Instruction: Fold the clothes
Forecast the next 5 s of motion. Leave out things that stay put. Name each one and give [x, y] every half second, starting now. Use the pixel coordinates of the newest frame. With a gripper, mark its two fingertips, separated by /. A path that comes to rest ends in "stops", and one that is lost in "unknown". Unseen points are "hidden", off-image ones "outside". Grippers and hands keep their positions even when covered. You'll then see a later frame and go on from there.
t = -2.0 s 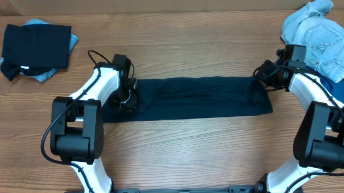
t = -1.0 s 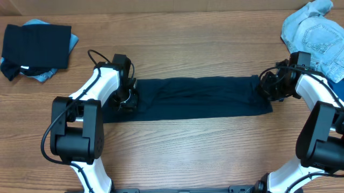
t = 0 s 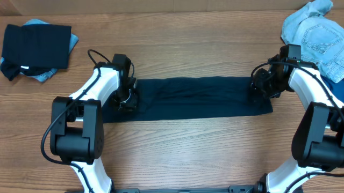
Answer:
robot's right gripper: [250, 85]/[259, 91] [250, 87]/[258, 92] [257, 87]/[257, 87] [264, 72]/[266, 74] [259, 68]/[269, 74] [257, 74]/[265, 79] [249, 76]/[263, 83] [249, 77]/[260, 84] [256, 73]/[258, 75] [261, 75]/[261, 75] [263, 61]/[263, 61]

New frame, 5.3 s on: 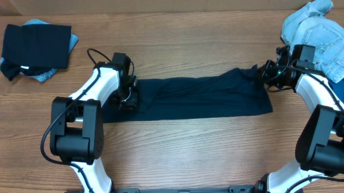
robot's right gripper: [255, 73]/[255, 73] [274, 81]/[274, 81] [277, 87]/[283, 92] [268, 78]/[277, 85] [246, 79]/[248, 81] [254, 77]/[256, 78] [274, 79]/[276, 81] [265, 64]/[274, 72] [260, 71]/[272, 73] [256, 76]/[268, 79] [256, 80]/[263, 81]

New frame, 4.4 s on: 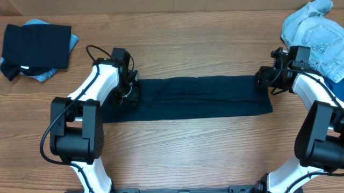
robot's left gripper: [132, 103]/[137, 103] [131, 103]/[137, 102] [131, 103]/[137, 103] [131, 103]/[137, 103] [131, 103]/[137, 103] [131, 104]/[137, 104] [121, 70]/[134, 70] [114, 64]/[130, 64] [126, 61]/[140, 62] [95, 59]/[124, 64] [87, 62]/[123, 68]
robot's right gripper: [256, 76]/[268, 78] [255, 80]/[264, 82] [258, 77]/[259, 77] [262, 79]/[262, 79] [265, 73]/[273, 82] [270, 70]/[279, 80] [268, 83]/[278, 96] [276, 87]/[289, 102] [269, 89]/[284, 103] [263, 84]/[273, 97] [250, 90]/[256, 96]

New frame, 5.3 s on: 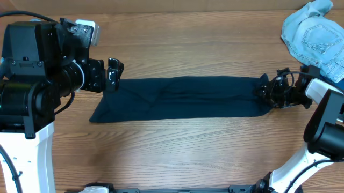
dark navy garment: [185, 99] [181, 98] [174, 98] [161, 98] [149, 98] [141, 98] [139, 98] stops
robot's left gripper: [86, 63]/[122, 68] [86, 63]/[121, 68] [80, 63]/[117, 67] [73, 61]/[111, 64] [73, 62]/[111, 64] [73, 63]/[111, 65] [70, 60]/[109, 63] [69, 63]/[108, 65] stops
robot's right gripper: [253, 93]/[256, 96] [246, 86]/[248, 87] [228, 87]/[230, 87] [191, 83]/[193, 83] [155, 84]/[158, 83] [142, 80]/[144, 79] [139, 94]/[142, 93] [123, 90]/[127, 89] [111, 95]/[123, 91] [112, 99]/[124, 94] [143, 97]/[145, 96]

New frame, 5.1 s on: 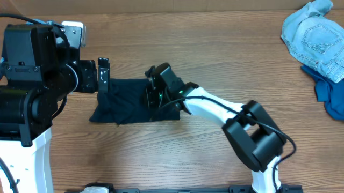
robot's left gripper: [69, 66]/[108, 68] [69, 66]/[108, 68] [69, 66]/[108, 68] [70, 66]/[109, 68] [69, 66]/[109, 68] [69, 66]/[109, 68] [83, 77]/[119, 79] [104, 96]/[134, 95] [104, 107]/[130, 102] [112, 112]/[125, 111] [86, 117]/[101, 114]
robot's right gripper: [142, 100]/[144, 100] [125, 116]/[127, 115] [128, 104]/[130, 103] [139, 102]/[141, 101] [129, 112]/[130, 111] [103, 133]/[104, 132] [161, 74]/[166, 74] [217, 56]/[226, 61] stops

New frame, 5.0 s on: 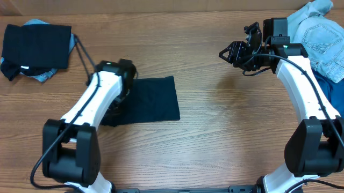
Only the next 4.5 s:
robot's left gripper: [86, 117]/[101, 114] [61, 120]/[81, 114] [108, 90]/[128, 87] [97, 102]/[116, 100] [91, 94]/[111, 90] [78, 90]/[99, 85] [83, 94]/[103, 88] [84, 87]/[108, 79] [65, 93]/[100, 86] [59, 102]/[96, 95]
robot's right gripper: [219, 56]/[228, 61] [219, 57]/[229, 62] [219, 58]/[229, 63] [220, 59]/[229, 64] [219, 63]/[229, 68] [213, 68]/[224, 73] [211, 71]/[225, 77] [176, 91]/[191, 92] [172, 91]/[186, 95] [165, 99]/[177, 104]

